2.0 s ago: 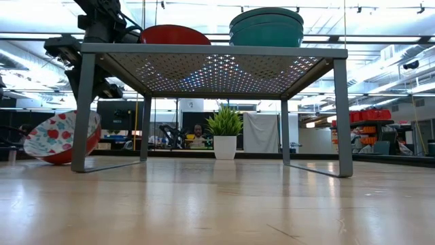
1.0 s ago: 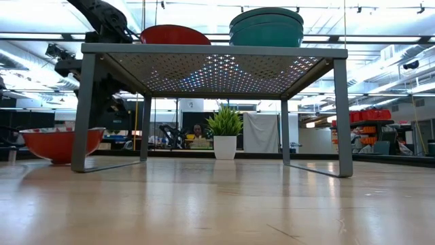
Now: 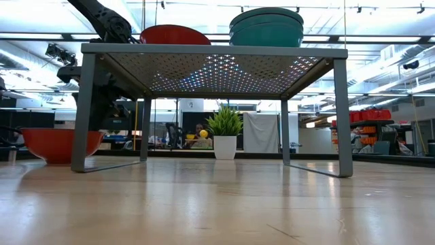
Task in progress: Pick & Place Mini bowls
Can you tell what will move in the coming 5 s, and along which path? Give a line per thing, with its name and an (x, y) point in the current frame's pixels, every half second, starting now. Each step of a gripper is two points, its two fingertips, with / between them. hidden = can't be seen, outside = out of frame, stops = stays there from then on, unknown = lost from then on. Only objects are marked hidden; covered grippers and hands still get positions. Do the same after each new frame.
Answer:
red bowl with floral interior: (62, 146) (62, 146) (57, 146) (53, 146) (46, 146) (49, 124) (69, 90) (97, 59) (128, 31) (152, 8) (175, 5)
robot's left gripper: (94, 136)/(88, 133) (98, 137)/(89, 132) (88, 144)/(79, 139) (81, 140)/(81, 139) (74, 138)/(74, 138) (75, 122)/(75, 122) (88, 93)/(87, 93) (109, 69)/(109, 68) (133, 44)/(133, 44) (146, 14)/(146, 13) (171, 13)/(171, 12)

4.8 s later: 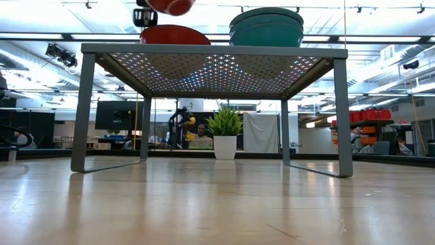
red bowl with floral interior: (170, 3) (182, 9) (179, 21) (176, 34) (175, 43) stops
robot's left gripper: (163, 7)/(163, 6) (169, 21)/(170, 20) (167, 35)/(168, 34) (163, 48)/(163, 48) (165, 54)/(166, 52) (165, 55)/(168, 49) (164, 54)/(169, 41) (163, 51)/(168, 37) (163, 53)/(168, 39) (162, 49)/(168, 35) (160, 43)/(165, 29)

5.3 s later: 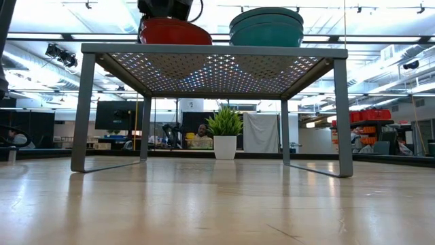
robot's left gripper: (160, 40)/(163, 25) (185, 29)/(183, 24) (194, 23)/(194, 23) (190, 25)/(190, 25) (179, 24)/(179, 24) (174, 41)/(174, 41) (170, 39)/(170, 39) (168, 43)/(168, 43) (166, 39)/(166, 38) (148, 13)/(148, 13) outside

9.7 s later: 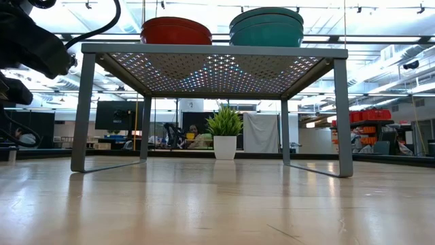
red bowl: hidden hidden hidden hidden hidden hidden hidden hidden (175, 7) (172, 20) (175, 30)
robot's left gripper: outside outside outside outside outside outside outside outside (154, 24)/(155, 23) (156, 35)/(157, 34) (159, 44)/(160, 43)

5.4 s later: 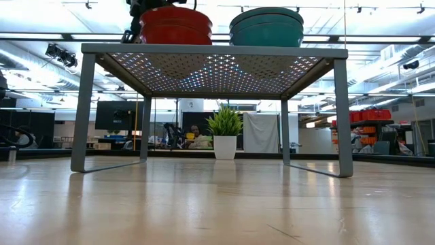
robot's left gripper: (159, 43)/(161, 40) (161, 45)/(165, 37) (161, 45)/(167, 33) (165, 41)/(170, 28) (176, 30)/(176, 19) (184, 23)/(183, 21) (190, 11)/(190, 11) (183, 10)/(183, 10) (180, 9)/(180, 9) (180, 7)/(180, 7) (183, 18)/(183, 18)

